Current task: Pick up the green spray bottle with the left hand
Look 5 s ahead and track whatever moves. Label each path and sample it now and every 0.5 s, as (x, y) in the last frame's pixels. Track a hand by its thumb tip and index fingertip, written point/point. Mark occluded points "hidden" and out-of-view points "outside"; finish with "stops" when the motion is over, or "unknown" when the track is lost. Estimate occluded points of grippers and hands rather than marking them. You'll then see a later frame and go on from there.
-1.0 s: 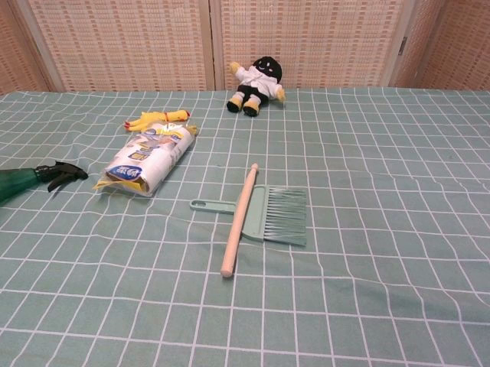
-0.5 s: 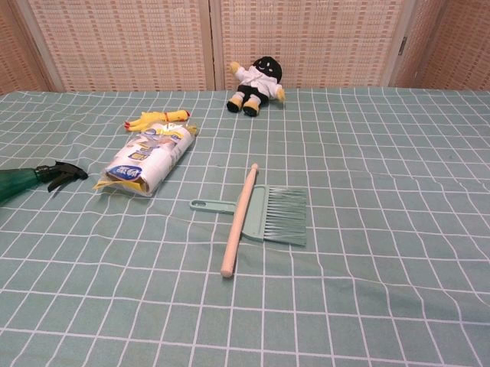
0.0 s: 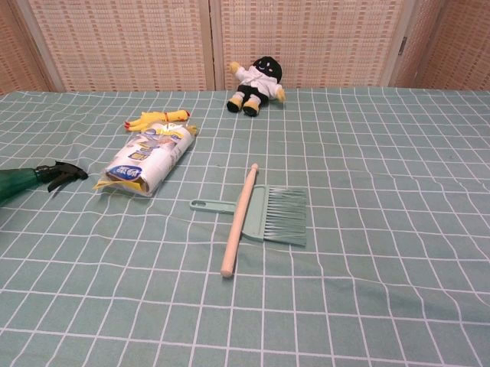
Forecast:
green spray bottle: (17, 183) (17, 183) (17, 183) (17, 183) (17, 183) (17, 183) (17, 183) (16, 172) (13, 123) (8, 67) (15, 93)
left black robot hand: outside (21, 136)/(17, 96) (15, 145)/(11, 113) (17, 163)/(8, 130) (15, 174)/(6, 141) (20, 180)/(10, 147) (16, 188)/(8, 154) (17, 178)/(8, 147) (19, 138)/(11, 111) outside outside

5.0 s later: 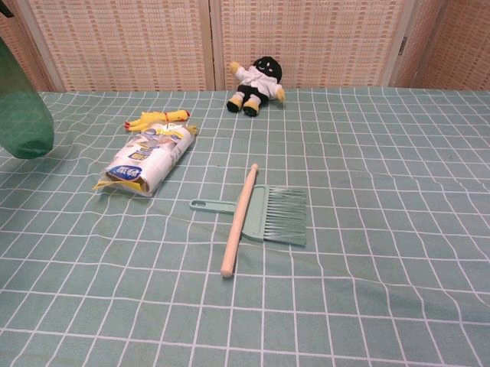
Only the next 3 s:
green spray bottle: (15, 93) (32, 90) (33, 102) (33, 110) (30, 112) (29, 116) (28, 118)
left black robot hand: outside (13, 40)/(2, 21) (14, 55)/(2, 35) (17, 66)/(4, 44) (12, 66)/(1, 46) (9, 72)/(0, 50) outside

